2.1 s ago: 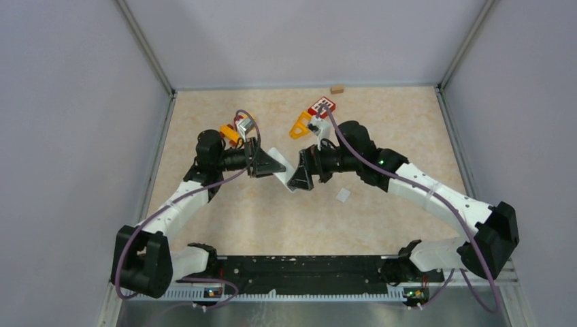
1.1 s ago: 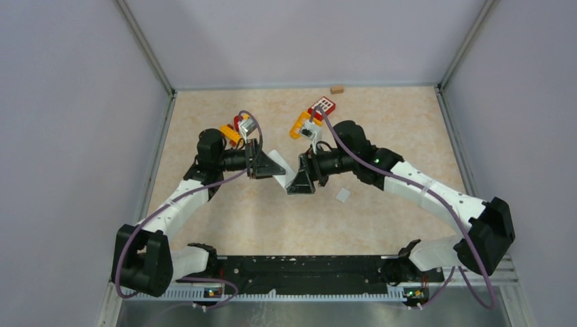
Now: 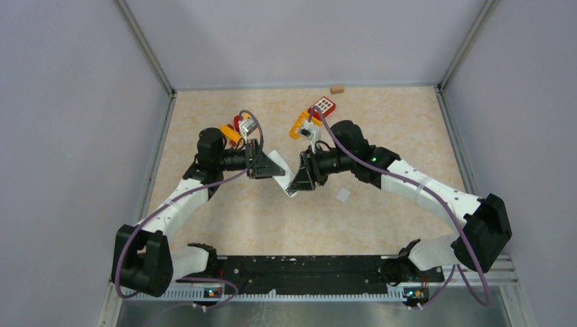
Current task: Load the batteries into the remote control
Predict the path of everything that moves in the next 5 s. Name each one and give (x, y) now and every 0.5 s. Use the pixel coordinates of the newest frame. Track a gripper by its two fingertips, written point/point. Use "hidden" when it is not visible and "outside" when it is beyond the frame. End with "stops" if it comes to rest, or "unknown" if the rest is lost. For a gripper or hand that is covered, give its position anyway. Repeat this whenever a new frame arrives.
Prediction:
white remote control: (282, 173) (282, 173) (282, 171) (282, 171) (282, 172) (279, 169) (274, 166) (267, 164) stops
robot's left gripper: (284, 172)/(285, 171) (284, 171)/(285, 170) (284, 171)/(285, 169) (284, 171)/(284, 170) (283, 172)/(284, 171) (282, 169)/(283, 169) (271, 163)/(273, 163) stops
robot's right gripper: (289, 188)/(294, 183) (287, 189)/(297, 179) (289, 192)/(296, 184) (290, 191)/(294, 187) (289, 191)/(296, 184) (288, 187)/(298, 180) (317, 178)/(334, 167) (337, 202)/(351, 189) stops

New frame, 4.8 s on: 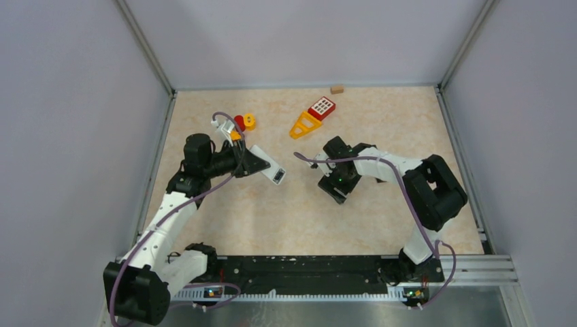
robot's right gripper: (339, 202)/(349, 188) (340, 200)/(347, 190) (324, 180)/(331, 170) (297, 185)/(303, 172) (288, 179)/(295, 167) (285, 178)/(292, 165) (286, 183)/(292, 170) (286, 184)/(291, 171) (286, 184)/(291, 171) (284, 182)/(290, 169) (283, 180)/(289, 168)

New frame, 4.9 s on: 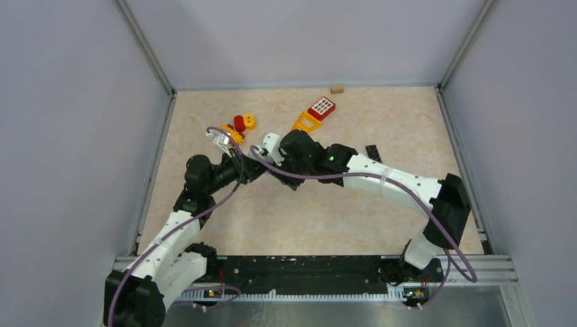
white remote control: (268, 163) hidden hidden hidden hidden hidden (272, 169) (276, 177) (276, 184) stops
robot's left gripper: (269, 164)/(271, 164) (271, 166)/(273, 166) (273, 164)/(275, 164) (273, 165)/(275, 165) (272, 167)/(274, 167) (274, 166)/(276, 165) (275, 171)/(277, 170) (275, 181)/(277, 180) (276, 189)/(278, 187) stops
robot's right gripper: (283, 180)/(289, 168) (284, 181)/(291, 169) (284, 180)/(291, 169) (283, 182)/(290, 170) (283, 184)/(289, 173) (282, 183)/(290, 170) (282, 188)/(292, 175) (311, 191)/(330, 186) (317, 207)/(337, 212) (319, 211)/(337, 217) (317, 214)/(335, 219)

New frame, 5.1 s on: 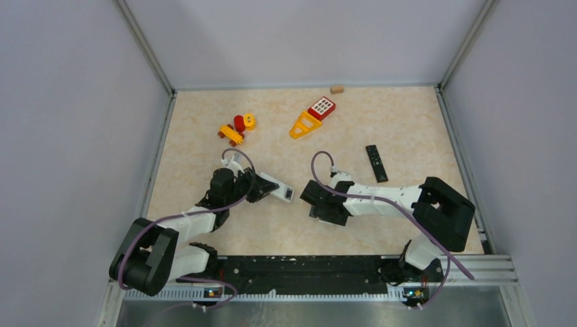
white remote control: (276, 187) (279, 185) (285, 182) (287, 184) (285, 182) (283, 181) (278, 180) (271, 179) (260, 179) (251, 175) (248, 173)
small white battery cover: (326, 218) hidden hidden hidden hidden hidden hidden (244, 298) (244, 298) hidden hidden
robot's left gripper: (276, 187)/(278, 185) (276, 187)/(278, 185) (285, 182)/(287, 181) (289, 186)/(291, 186) (285, 183)/(287, 183) (283, 181)/(285, 181) (283, 181)/(285, 181) (273, 181)/(276, 180) (260, 178)/(263, 177) (252, 172)/(254, 170) (247, 173)/(250, 171)
robot's right gripper: (317, 214)/(335, 219) (321, 218)/(331, 220) (309, 205)/(319, 201) (302, 203)/(309, 193) (301, 204)/(306, 194) (299, 201)/(304, 191) (298, 195)/(301, 189) (292, 205)/(303, 194) (267, 245)/(274, 236) (246, 298)/(250, 272) (241, 310)/(243, 283)

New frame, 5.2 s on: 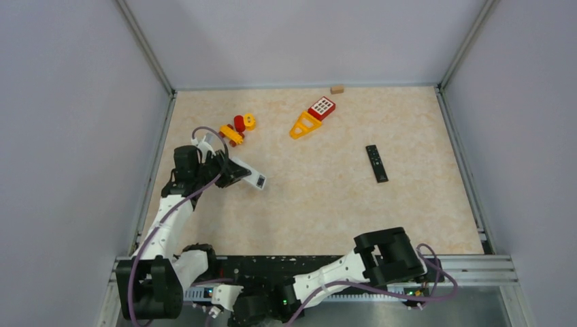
white remote control: (248, 173) (247, 173) (247, 173) (242, 170) (239, 169) (240, 173) (247, 181) (263, 186) (263, 189) stops
robot's left gripper: (247, 173)/(250, 171) (247, 173)/(249, 171) (247, 173)/(249, 171) (241, 169)/(244, 167) (239, 170)/(242, 168) (238, 173)/(241, 170) (246, 181)/(248, 179) (264, 186)/(266, 184) (254, 194)/(262, 183) (240, 204)/(254, 189) (270, 173)/(284, 168)
robot's right gripper: (244, 312)/(247, 286) (250, 284)/(256, 270) (274, 243)/(283, 234) (273, 247)/(285, 239) (273, 250)/(279, 246) (276, 247)/(276, 247) (301, 215)/(301, 215) (314, 196)/(315, 196) (312, 190)/(313, 190) (308, 187)/(309, 187) (303, 185)/(304, 185)

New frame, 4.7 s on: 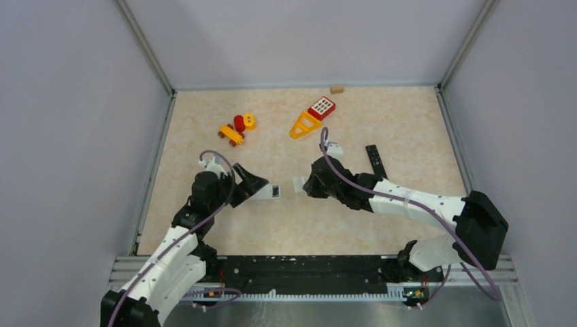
small white battery cover: (300, 184) (297, 182) (297, 182) (296, 177) (296, 160) (297, 132) (302, 132) (304, 133) (309, 131) (314, 127) (316, 125)
robot's left gripper: (252, 191)/(267, 181) (282, 175)/(295, 172) (290, 176)/(296, 174) (294, 177)/(295, 177) (293, 155)/(293, 155) (297, 131)/(297, 131) (302, 134)/(302, 134) (302, 138)/(302, 138) (288, 128)/(305, 154) (304, 135)/(308, 133) (313, 129)/(310, 126)
robot's right gripper: (305, 186)/(306, 186) (302, 183)/(302, 183) (301, 183)/(301, 183) (301, 182)/(301, 182) (314, 159)/(324, 164) (309, 139)/(313, 151) (305, 126)/(307, 136) (305, 131)/(305, 131) (312, 127)/(312, 127) (319, 121)/(319, 121) (320, 120)/(320, 120)

